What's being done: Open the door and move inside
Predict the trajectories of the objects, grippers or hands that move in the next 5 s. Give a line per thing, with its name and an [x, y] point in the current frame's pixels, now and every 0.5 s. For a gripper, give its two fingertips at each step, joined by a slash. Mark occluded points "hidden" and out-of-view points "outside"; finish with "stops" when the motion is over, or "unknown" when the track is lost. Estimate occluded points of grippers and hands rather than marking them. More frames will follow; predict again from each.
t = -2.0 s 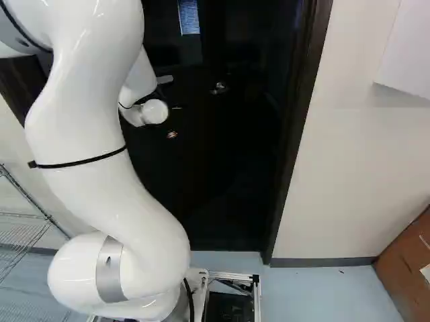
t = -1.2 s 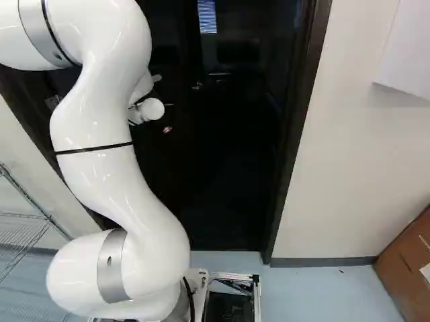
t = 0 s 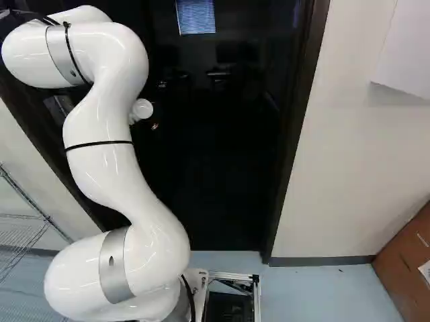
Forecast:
dark wooden door: [121, 101] [115, 100] [109, 99] [106, 99] stops
black robot gripper: [142, 97]/[152, 97] [141, 97]/[151, 97] [144, 96]/[153, 96] [146, 95]/[158, 95] [148, 96]/[160, 96] [148, 98]/[161, 98] [149, 102]/[163, 102] [150, 107]/[166, 107] [151, 112]/[169, 112] stops

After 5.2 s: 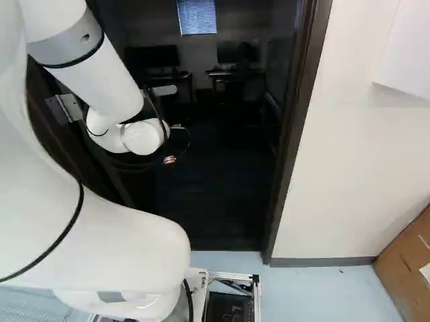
dark wooden door: [103, 99] [103, 99] [103, 99] [102, 103] [94, 110] [85, 121] [73, 135] [61, 152] [51, 169] [42, 186] [34, 204]

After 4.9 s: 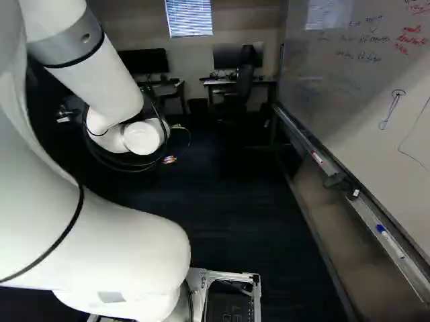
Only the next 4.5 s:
dark wooden door: [36, 200] [29, 220] [23, 247] [21, 272] [20, 292] [20, 295] [20, 297] stops
black robot gripper: [153, 113]/[171, 113] [153, 113]/[171, 113] [153, 113]/[171, 113] [153, 113]/[171, 113] [153, 113]/[171, 113] [154, 114]/[172, 114] [155, 115]/[173, 115] [160, 122]/[178, 122] [168, 136]/[186, 136] [172, 145]/[191, 145]

